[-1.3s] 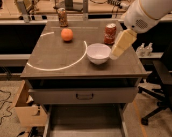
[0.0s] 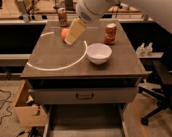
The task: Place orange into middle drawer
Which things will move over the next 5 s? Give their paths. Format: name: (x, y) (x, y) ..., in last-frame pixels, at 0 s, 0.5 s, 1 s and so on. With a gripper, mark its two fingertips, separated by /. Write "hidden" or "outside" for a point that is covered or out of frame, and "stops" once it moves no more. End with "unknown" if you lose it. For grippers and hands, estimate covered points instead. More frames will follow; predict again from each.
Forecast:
robot gripper: (68, 43)/(79, 13) (63, 42)/(72, 16) (59, 42)/(70, 19) (57, 42)/(69, 21) (54, 40)/(68, 22) (55, 38)/(68, 24) (58, 37)/(68, 27) (61, 37)/(67, 30) stops

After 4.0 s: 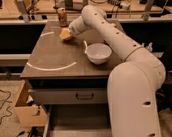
orange: (67, 34) (67, 34) (67, 34) (67, 34) (67, 34) (67, 34) (67, 34) (67, 34) (65, 29) (64, 21) (64, 19)
robot gripper: (61, 37)/(67, 30) (60, 37)/(67, 30) (60, 37)/(66, 30) (60, 37)/(66, 30) (60, 37)/(66, 30) (60, 37)/(66, 30) (60, 37)/(66, 30) (60, 37)/(66, 30) (59, 32)/(65, 25) (57, 26)/(63, 17) (57, 24)/(63, 15)

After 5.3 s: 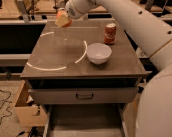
orange: (64, 19) (62, 26) (60, 34) (67, 45) (75, 56) (86, 64) (94, 69) (95, 86) (96, 111) (95, 128) (91, 130)
robot gripper: (57, 25)/(63, 14) (55, 33)/(61, 21) (54, 42)/(59, 28) (62, 54)/(66, 38) (70, 66)/(73, 48) (80, 76)/(85, 55) (88, 80)/(93, 59) (91, 98)/(93, 76) (94, 121)/(93, 100) (96, 136)/(92, 117) (93, 136)/(88, 120)

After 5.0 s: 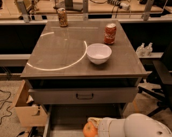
orange: (91, 130) (85, 125) (79, 119) (75, 118) (74, 120) (75, 124) (75, 125) stops
robot gripper: (93, 136)/(88, 120) (85, 135)/(83, 116) (76, 128)/(76, 111) (72, 126)/(73, 110) (71, 128)/(71, 113) (72, 132)/(72, 116) (72, 133)/(73, 118) stops

